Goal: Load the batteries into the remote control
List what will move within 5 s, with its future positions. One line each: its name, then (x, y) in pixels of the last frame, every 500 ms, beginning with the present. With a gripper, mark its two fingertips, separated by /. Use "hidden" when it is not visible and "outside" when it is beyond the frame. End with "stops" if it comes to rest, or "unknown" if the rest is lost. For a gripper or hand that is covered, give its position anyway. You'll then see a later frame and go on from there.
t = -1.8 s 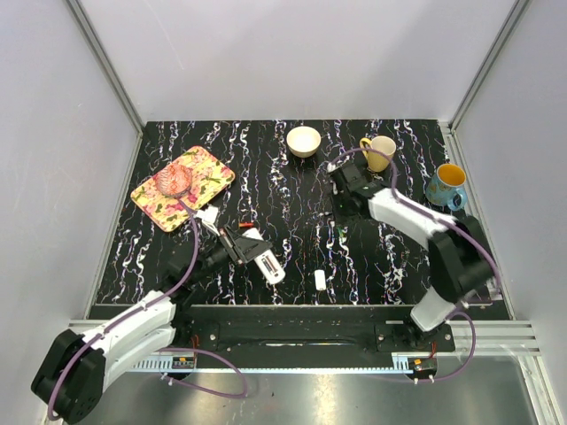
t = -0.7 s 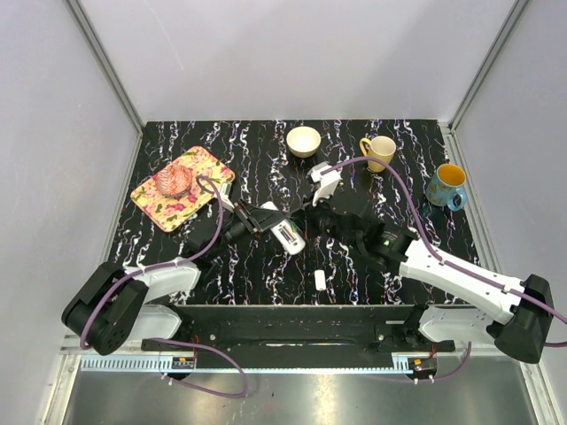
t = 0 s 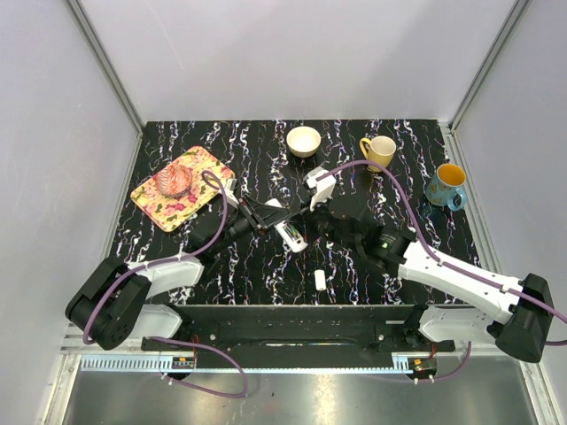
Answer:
right gripper: (290, 221)/(295, 228) (291, 225)/(296, 230) (290, 228)/(296, 233) (289, 228)/(296, 235) (287, 228)/(297, 240) (286, 228)/(298, 244) (285, 227)/(299, 241) (284, 226)/(299, 235) (283, 225)/(299, 230) stops

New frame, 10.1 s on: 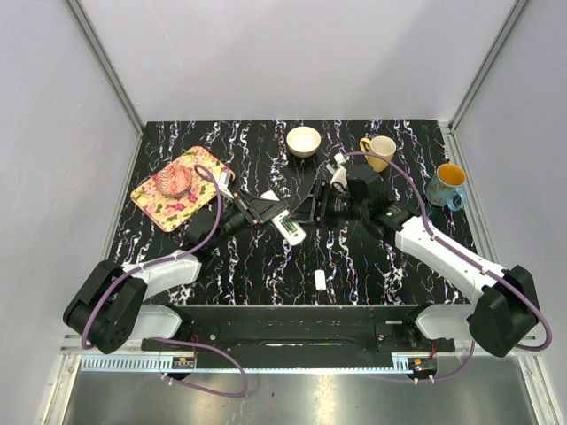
white remote control: (283, 218) (282, 220) (282, 222) (278, 229) (270, 240) (267, 245) (267, 248) (267, 248) (266, 249) (271, 246) (282, 229)
green battery: (290, 225) (289, 227) (289, 229) (284, 237) (277, 247) (274, 252) (273, 255) (273, 255) (273, 256) (278, 253) (288, 236)
left gripper: (287, 205)/(280, 211) (286, 207)/(279, 213) (285, 209)/(278, 215) (282, 216)/(275, 222) (275, 227)/(268, 233) (273, 232)/(265, 239) (272, 235)/(265, 241) (272, 235)/(265, 241) (272, 236)/(265, 242) (277, 233)/(270, 240) (286, 216)/(278, 223)
right gripper: (289, 216)/(298, 222) (288, 214)/(298, 221) (286, 213)/(298, 219) (296, 228)/(309, 231) (306, 262)/(321, 260) (310, 277)/(327, 273) (313, 281)/(329, 278) (309, 286)/(328, 282) (315, 286)/(326, 283) (321, 281)/(332, 279) (325, 251)/(335, 249)

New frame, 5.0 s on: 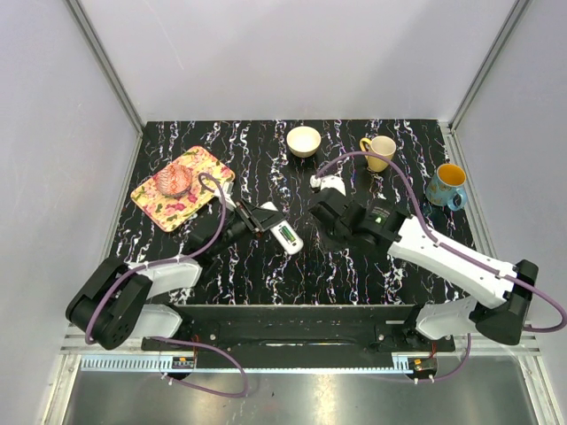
white remote control: (283, 228) (286, 227) (291, 235) (293, 238) (294, 239) (295, 240) (296, 239) (297, 239) (299, 239) stops
left gripper: (286, 215)/(279, 221) (291, 214)/(284, 220) (295, 221)/(289, 227) (297, 225)/(291, 231) (298, 226)/(292, 232) (299, 226)/(293, 233) (300, 226)/(294, 232) (301, 226)/(294, 232) (302, 225)/(296, 232) stops
right gripper: (325, 249)/(335, 247) (310, 254)/(319, 251) (298, 254)/(308, 249) (299, 257)/(309, 251) (301, 256)/(311, 251) (301, 256)/(311, 250) stops

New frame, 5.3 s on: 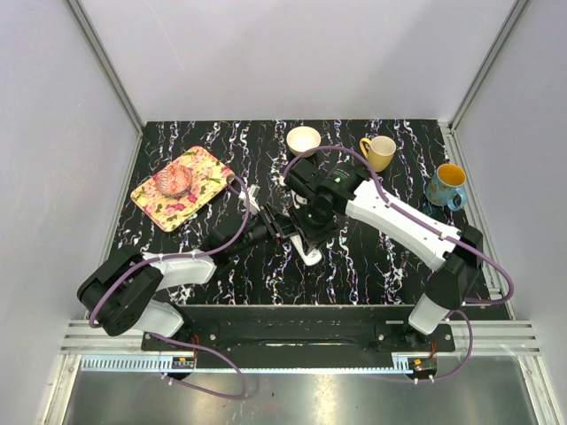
white remote control: (303, 238) (304, 238) (304, 237) (305, 240) (298, 235) (295, 233) (294, 235) (293, 236) (293, 236) (293, 240) (324, 212)
white battery cover: (307, 246) (308, 246) (308, 245) (309, 249) (303, 244) (299, 242) (298, 244) (297, 245) (298, 245) (298, 248) (321, 219)
left gripper: (307, 225)/(300, 231) (307, 225)/(300, 231) (307, 224)/(300, 230) (307, 227)/(301, 233) (302, 221)/(295, 228) (299, 219)/(292, 226) (299, 221)/(292, 228) (299, 222)/(292, 228) (300, 222)/(293, 228) (298, 217)/(289, 230) (266, 205)/(255, 220)
right gripper: (306, 254)/(315, 249) (306, 253)/(316, 248) (300, 251)/(318, 244) (299, 247)/(319, 237) (304, 238)/(318, 237) (300, 238)/(311, 242) (293, 243)/(304, 246) (291, 246)/(301, 248) (290, 248)/(300, 250) (291, 252)/(302, 254) (316, 224)/(327, 227)

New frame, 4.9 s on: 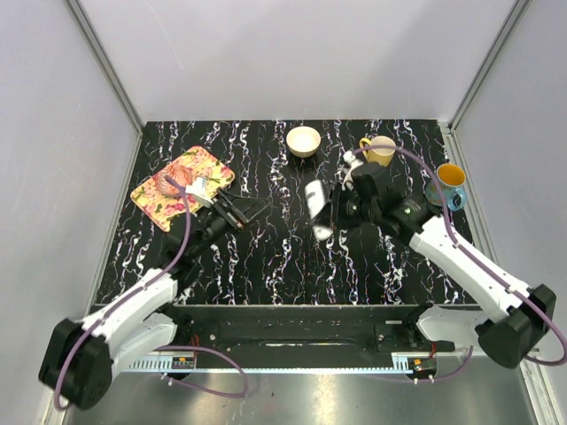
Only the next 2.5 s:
white remote control: (319, 210) (358, 225) stops
left gripper: (268, 203)/(258, 218) (249, 219)/(238, 237) (248, 225)/(235, 245) stops
right gripper: (311, 222)/(322, 226) (349, 236)/(362, 235) (345, 231)/(360, 229) (341, 235)/(364, 230) (338, 232)/(361, 227) (335, 221)/(353, 222)

